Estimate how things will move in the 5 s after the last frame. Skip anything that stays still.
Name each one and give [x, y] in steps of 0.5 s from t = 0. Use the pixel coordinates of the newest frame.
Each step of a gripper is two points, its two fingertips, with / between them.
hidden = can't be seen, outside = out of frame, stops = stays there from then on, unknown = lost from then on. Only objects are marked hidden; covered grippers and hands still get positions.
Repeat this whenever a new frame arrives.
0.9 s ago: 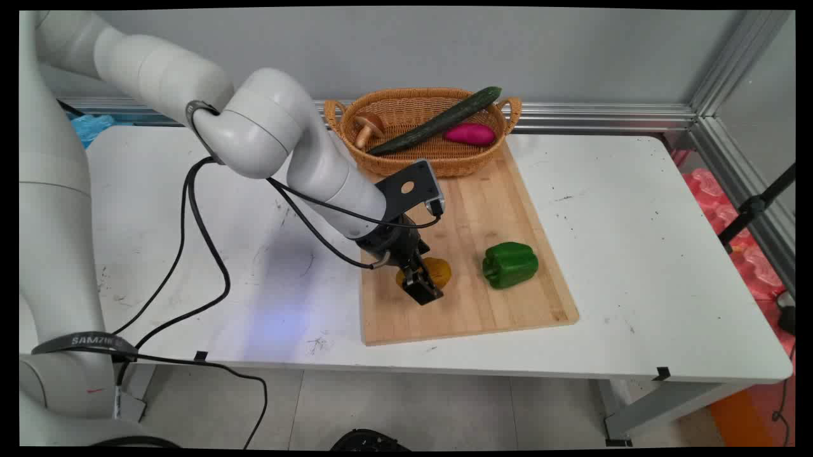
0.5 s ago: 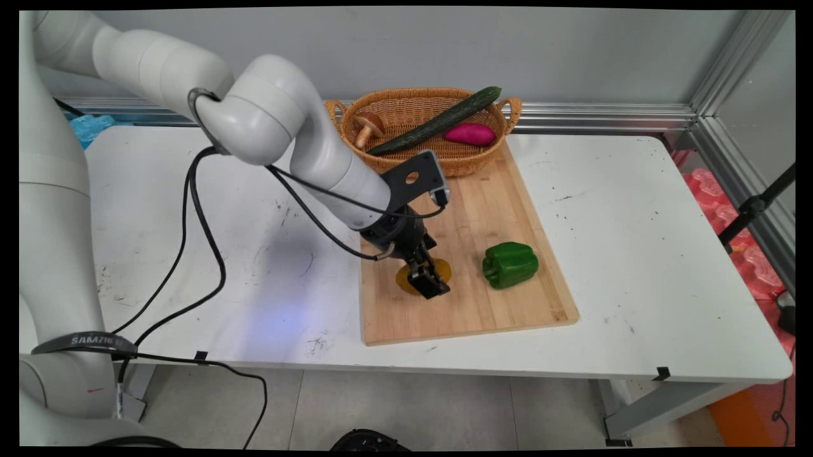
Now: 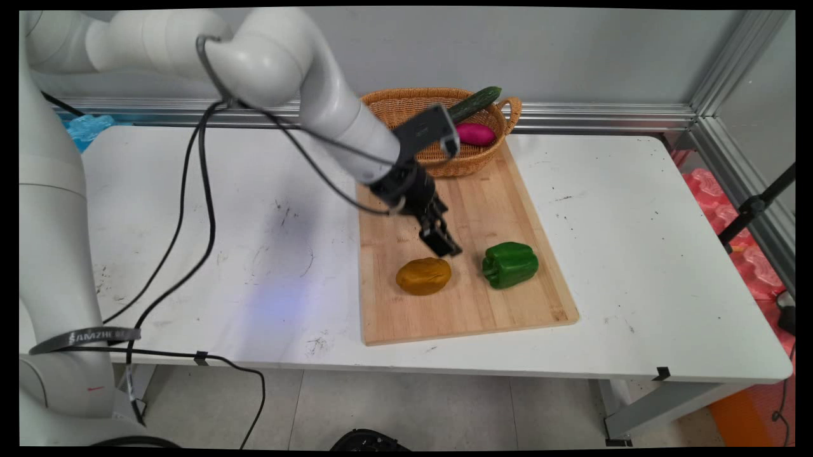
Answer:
long green cucumber: [438, 123] [438, 123] [438, 123] [438, 123] [438, 123] [438, 123] [438, 122] [437, 117] [445, 96] [469, 81] [499, 90]
black gripper: [448, 256]/[443, 231] [444, 187]/[440, 170] [432, 143]/[430, 127] [430, 134]/[426, 117] [431, 136]/[427, 118] [434, 138]/[428, 119] [434, 132]/[429, 119] [435, 125]/[430, 113] [447, 104]/[441, 92] [473, 89]/[467, 76] [502, 99]/[496, 84]

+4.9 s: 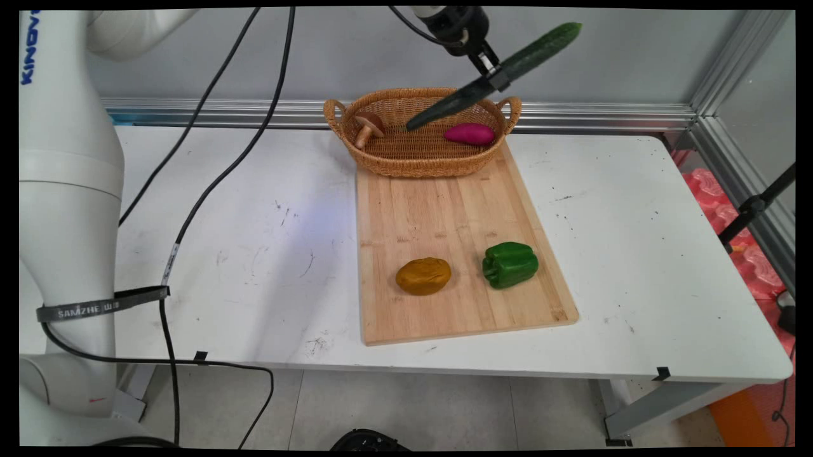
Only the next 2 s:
long green cucumber: [498, 77] [499, 126] [479, 169] [470, 189] [461, 209]
black gripper: [502, 86]/[495, 71] [503, 134]/[497, 118] [483, 179]/[478, 161] [473, 199]/[469, 182] [463, 219]/[460, 202]

